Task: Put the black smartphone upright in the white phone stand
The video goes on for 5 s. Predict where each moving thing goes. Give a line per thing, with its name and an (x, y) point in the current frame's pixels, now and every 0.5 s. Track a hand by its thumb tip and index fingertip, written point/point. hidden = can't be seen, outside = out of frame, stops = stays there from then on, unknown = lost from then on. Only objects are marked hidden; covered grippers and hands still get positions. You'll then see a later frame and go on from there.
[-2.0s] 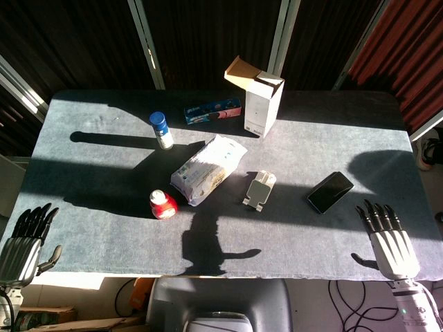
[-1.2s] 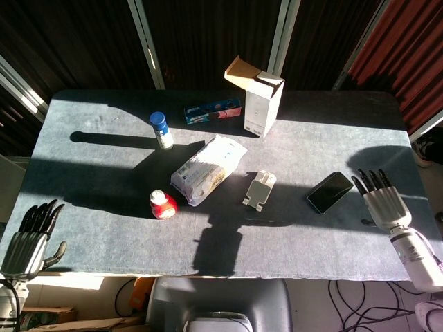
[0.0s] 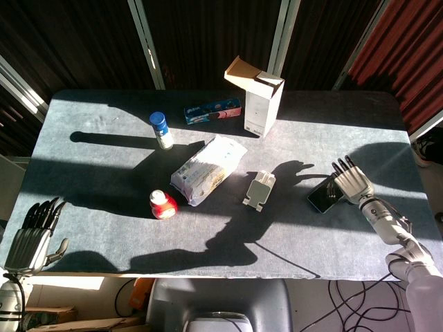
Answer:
black smartphone: (330, 192) (330, 192) (330, 192) (328, 195) (324, 202) (322, 205) (319, 205) (316, 202) (314, 193) (301, 180) (280, 173)
left robot hand: (66, 239)/(66, 202) (66, 239)/(66, 202) (66, 239)/(65, 201) (66, 239)/(65, 201) (65, 239)/(65, 201) (66, 239)/(65, 202) (66, 239)/(65, 202) (65, 239)/(64, 201) (64, 239)/(63, 201) (61, 240)/(58, 202) (56, 241)/(51, 203)
right robot hand: (344, 199)/(333, 163) (342, 199)/(330, 163) (340, 198)/(327, 162) (339, 201)/(326, 169) (337, 208)/(322, 181) (334, 211)/(322, 184) (332, 211)/(322, 186) (329, 207)/(318, 182) (328, 198)/(315, 173) (312, 186)/(294, 165) (288, 178)/(263, 165)

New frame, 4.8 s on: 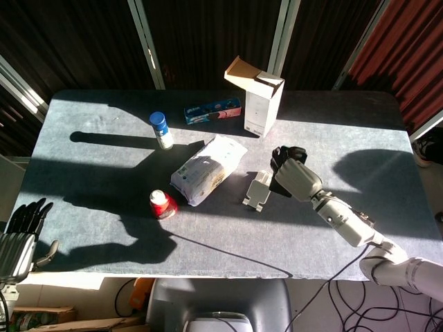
black smartphone: (288, 172) (267, 175) (267, 181) (267, 183) (267, 186) stops
left robot hand: (56, 241)/(52, 203) (55, 242)/(51, 204) (60, 244)/(57, 206) (63, 246)/(62, 208) (64, 248)/(63, 210) stops
right robot hand: (294, 178)/(273, 163) (280, 176)/(250, 168) (280, 181)/(249, 173) (280, 183)/(249, 175) (281, 186)/(251, 178) (279, 185)/(249, 176) stops

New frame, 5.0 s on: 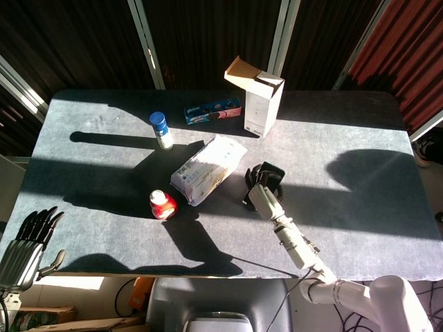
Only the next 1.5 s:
left robot hand: (64, 250)/(63, 212) (64, 250)/(63, 212) (61, 248)/(59, 210) (55, 243)/(50, 206)
right robot hand: (280, 185)/(246, 176) (284, 186)/(256, 166) (291, 175)/(270, 162) (330, 207)/(325, 178)

